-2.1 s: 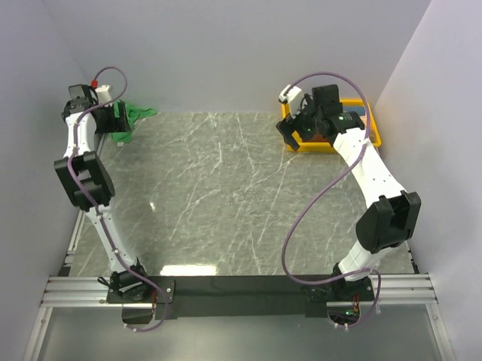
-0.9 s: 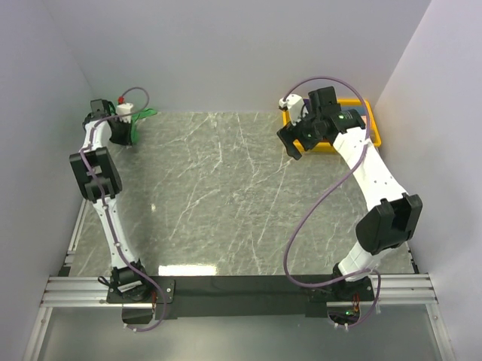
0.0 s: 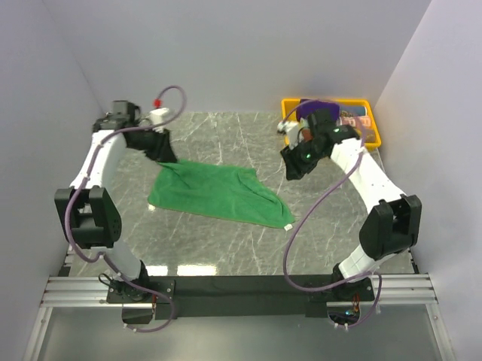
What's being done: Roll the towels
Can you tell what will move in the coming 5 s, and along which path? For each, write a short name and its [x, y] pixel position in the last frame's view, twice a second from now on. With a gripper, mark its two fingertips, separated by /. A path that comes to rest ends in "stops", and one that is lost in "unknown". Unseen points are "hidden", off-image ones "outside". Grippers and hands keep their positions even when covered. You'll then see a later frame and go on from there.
green towel: [216, 193] [215, 192] [215, 192] [215, 192] [215, 192] [215, 192] [215, 192] [215, 192] [216, 187] [210, 151] [215, 153]
robot's left gripper: [176, 159]/[179, 161] [148, 197]/[154, 198] [147, 199]/[156, 200] [147, 198]/[156, 199] [147, 198]/[156, 199] [146, 198]/[156, 199] [147, 200]/[157, 201] [146, 200]/[154, 201] [154, 196]/[154, 196] [141, 119]/[141, 119] [142, 156]/[142, 156]
robot's right gripper: [287, 179]/[294, 173] [300, 221]/[305, 216] [294, 221]/[300, 217] [290, 220]/[294, 217] [287, 219]/[292, 214] [290, 220]/[295, 217] [292, 219]/[292, 219] [292, 219]/[292, 219] [295, 215]/[295, 215] [299, 104]/[299, 104] [303, 146]/[303, 146]

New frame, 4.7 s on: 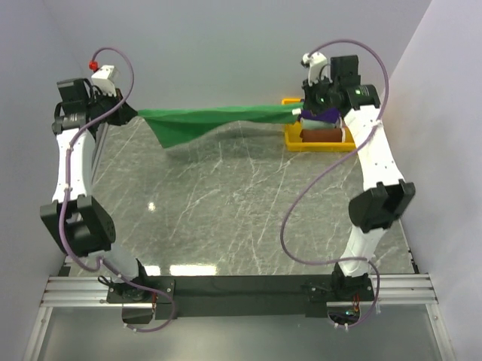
green towel: [205, 122] [224, 179] [226, 189] [227, 197] [227, 197] [227, 197] [226, 200] [227, 205] stops
robot's left gripper: [136, 112]/[136, 112] [151, 207]/[151, 207] [149, 233]/[149, 233] [144, 228]/[147, 229] [150, 230]/[150, 230] [148, 233]/[148, 233] [144, 233]/[144, 233] [144, 222]/[145, 222] [145, 168]/[145, 168] [157, 168]/[157, 168] [162, 169]/[162, 169]
robot's right gripper: [304, 107]/[304, 107] [304, 195]/[304, 195] [308, 220]/[308, 220] [306, 213]/[307, 213] [303, 218]/[303, 218] [305, 219]/[305, 219] [309, 228]/[309, 228] [300, 219]/[301, 218] [301, 170]/[301, 170] [291, 170]/[291, 170] [297, 173]/[297, 173]

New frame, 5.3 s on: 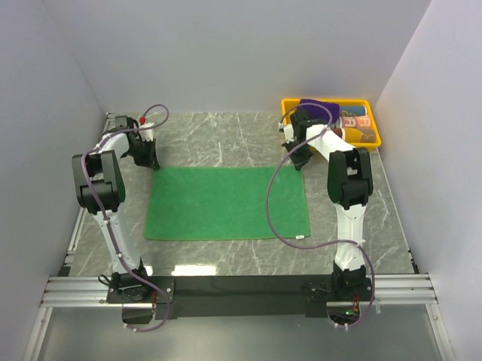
green towel: [227, 203] [227, 203] [227, 203] [227, 203] [227, 203] [227, 203] [227, 202] [227, 201] [227, 210] [227, 216] [227, 217]
robot's left gripper: [158, 168]/[158, 168] [152, 160]/[156, 160] [147, 154]/[156, 156] [150, 164]/[159, 165] [151, 166]/[157, 167] [155, 166]/[157, 167] [157, 166]/[157, 166] [156, 163]/[156, 163] [143, 184]/[143, 184] [144, 223]/[144, 223] [142, 220]/[142, 220]
robot's right gripper: [298, 169]/[298, 169] [295, 158]/[298, 157] [297, 159]/[303, 156] [295, 166]/[301, 164] [297, 169]/[299, 168] [297, 169]/[297, 169] [299, 166]/[299, 166] [299, 163]/[299, 163] [307, 183]/[307, 183] [309, 212]/[309, 212] [309, 211]/[309, 211]

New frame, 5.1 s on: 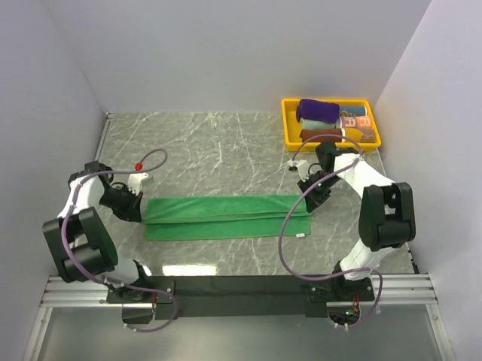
green towel: [227, 217] [227, 220] [227, 220] [227, 224] [227, 224] [227, 224] [227, 220] [227, 210] stops
robot's left gripper: [141, 220]/[141, 220] [142, 230]/[142, 230] [139, 225]/[139, 225] [137, 233]/[141, 237] [149, 211]/[152, 216] [151, 222]/[154, 225] [150, 213]/[153, 214] [152, 193]/[154, 194] [154, 202]/[159, 204] [145, 214]/[152, 216] [166, 206]/[168, 208]
robot's right gripper: [309, 211]/[309, 211] [305, 224]/[305, 224] [305, 220]/[305, 220] [306, 230]/[311, 225] [289, 205]/[292, 202] [285, 231]/[288, 226] [293, 208]/[296, 206] [293, 186]/[295, 184] [303, 208]/[307, 204] [305, 215]/[312, 213] [304, 209]/[307, 208]

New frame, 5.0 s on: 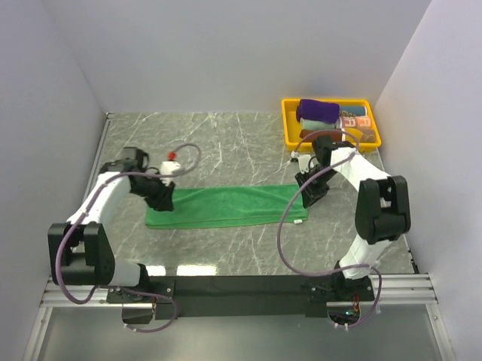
robot's left gripper: [171, 206]/[173, 209] [187, 199]/[190, 201] [179, 198]/[183, 199] [179, 198]/[183, 200] [179, 199]/[183, 201] [179, 199]/[183, 201] [179, 199]/[183, 201] [178, 201]/[181, 203] [182, 208]/[185, 212] [182, 210]/[185, 214] [188, 217]/[189, 219]
robot's right gripper: [304, 207]/[307, 206] [278, 213]/[280, 211] [263, 216]/[264, 213] [262, 219]/[263, 215] [262, 217]/[263, 215] [262, 216]/[262, 216] [262, 217]/[262, 217] [264, 215]/[264, 215] [263, 214]/[264, 212] [264, 215]/[264, 215] [267, 214]/[267, 214]

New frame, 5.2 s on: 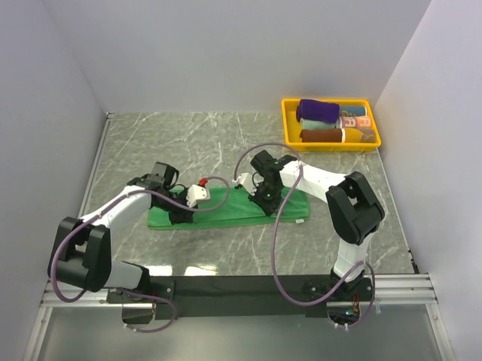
robot's left gripper: [193, 218]/[193, 221] [198, 219]/[198, 223] [198, 220]/[198, 222] [201, 216]/[201, 220] [201, 219]/[201, 222] [201, 220]/[201, 220] [200, 220]/[200, 220] [198, 222]/[198, 222] [197, 220]/[197, 220] [197, 225]/[197, 225] [197, 228]/[197, 228]

